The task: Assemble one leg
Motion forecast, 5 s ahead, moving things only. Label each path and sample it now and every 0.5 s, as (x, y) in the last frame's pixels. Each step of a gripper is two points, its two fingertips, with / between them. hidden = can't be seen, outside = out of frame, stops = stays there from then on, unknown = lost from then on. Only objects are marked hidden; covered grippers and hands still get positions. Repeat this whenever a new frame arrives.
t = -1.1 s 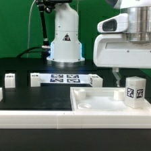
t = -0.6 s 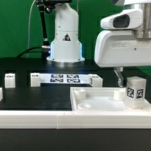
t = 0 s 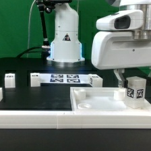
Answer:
gripper: (126, 87)/(147, 85) (130, 87)/(143, 86) (129, 87)/(142, 88) (130, 86)/(139, 89) (124, 85)/(149, 90) (123, 87)/outside (123, 89)/(150, 87) (126, 89)/(142, 88) (126, 89)/(140, 89) (128, 88)/(141, 90) (130, 88)/(141, 91)

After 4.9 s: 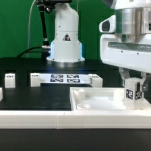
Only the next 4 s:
gripper: (130, 88)/(140, 91) (126, 86)/outside (123, 88)/outside (124, 88)/(150, 86) (123, 89)/(146, 86) (127, 89)/(140, 87) (127, 88)/(140, 88) (127, 87)/(141, 89) (122, 87)/(140, 90)

